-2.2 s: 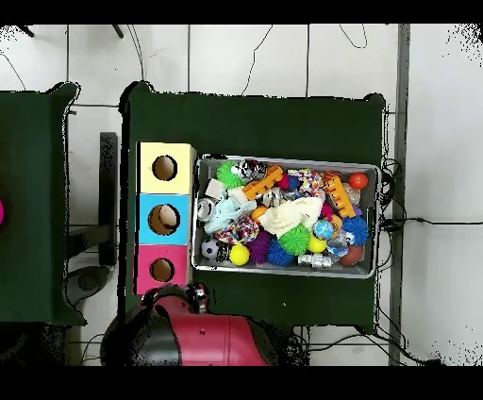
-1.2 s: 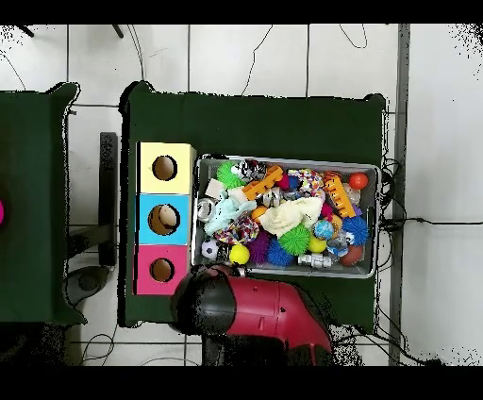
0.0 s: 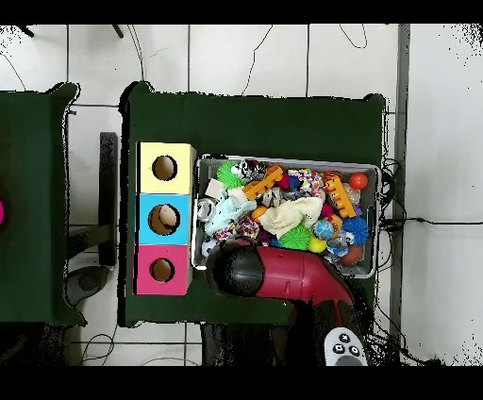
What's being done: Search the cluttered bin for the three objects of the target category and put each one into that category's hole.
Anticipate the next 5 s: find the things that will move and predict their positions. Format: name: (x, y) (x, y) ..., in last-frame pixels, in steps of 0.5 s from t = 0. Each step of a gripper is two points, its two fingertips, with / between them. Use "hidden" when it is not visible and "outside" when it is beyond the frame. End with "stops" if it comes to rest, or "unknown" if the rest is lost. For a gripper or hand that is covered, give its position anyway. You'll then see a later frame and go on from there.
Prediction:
gripper: (242, 244)/(258, 243) (247, 239)/(263, 239) (255, 235)/(271, 235) (259, 230)/(275, 230) (276, 220)/(292, 220) (293, 209)/(309, 209) (292, 202)/(307, 201) (293, 191)/(308, 189) (300, 183)/(316, 181) (306, 178)/(322, 176) (306, 178)/(322, 176)

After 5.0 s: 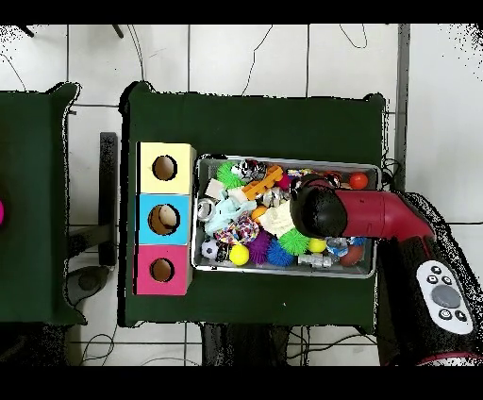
gripper: (306, 178)/(322, 176) (305, 180)/(320, 178) (306, 181)/(321, 178) (310, 180)/(325, 177) (310, 177)/(325, 174) (311, 172)/(327, 169) (309, 173)/(324, 171) (303, 175)/(317, 173) (299, 178)/(313, 176) (293, 179)/(306, 177) (300, 179)/(300, 179)

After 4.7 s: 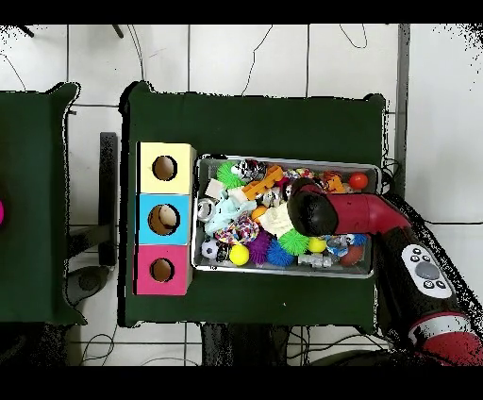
multicolored polka-dot cloth: (303, 183) (303, 183) (301, 183) (299, 188) (293, 192) (285, 192) (267, 192) (233, 186) (186, 180) (165, 187) (169, 194)
gripper: (297, 179)/(302, 178) (300, 179)/(300, 179) (297, 179)/(297, 179) (304, 189)/(304, 189) (306, 193)/(306, 193) (296, 188)/(296, 188) (278, 196)/(278, 196) (246, 189)/(246, 189) (191, 180)/(191, 180) (166, 190)/(166, 190) (176, 200)/(176, 200)

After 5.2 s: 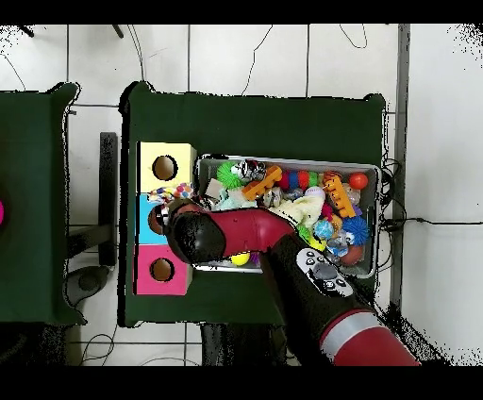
multicolored polka-dot cloth: (172, 195) (172, 191) (173, 190) (173, 190) (173, 190) (173, 190) (173, 190) (173, 190) (174, 189) (179, 172) (197, 136)
gripper: (177, 199)/(177, 199) (178, 194)/(178, 194) (178, 193)/(178, 193) (178, 193)/(178, 193) (178, 193)/(178, 193) (178, 193)/(178, 193) (178, 192)/(178, 192) (179, 192)/(179, 192) (179, 192)/(179, 192) (184, 173)/(184, 173) (200, 137)/(200, 137)

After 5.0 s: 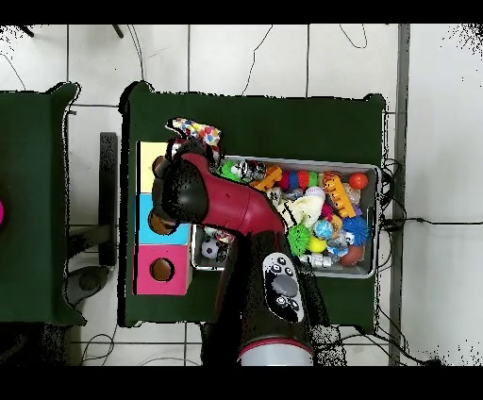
multicolored polka-dot cloth: (197, 136) (202, 137) (197, 153) (190, 158) (176, 163) (185, 159) (194, 157) (193, 158) stops
gripper: (200, 136)/(200, 136) (206, 138)/(206, 138) (201, 161)/(201, 161) (193, 167)/(193, 167) (177, 168)/(177, 168) (185, 165)/(185, 165) (201, 162)/(201, 162) (198, 165)/(198, 165) (196, 165)/(196, 165) (197, 165)/(197, 165) (191, 168)/(191, 168)

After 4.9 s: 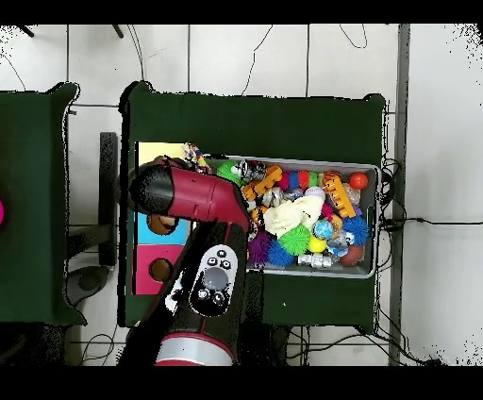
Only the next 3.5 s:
multicolored polka-dot cloth: (192, 159) (184, 165) (178, 168) (175, 169) (176, 167) (174, 165) stops
gripper: (193, 167)/(193, 167) (181, 174)/(181, 174) (173, 178)/(173, 178) (173, 178)/(173, 178) (172, 174)/(172, 174) (171, 160)/(171, 160) (169, 159)/(169, 159) (170, 164)/(170, 164)

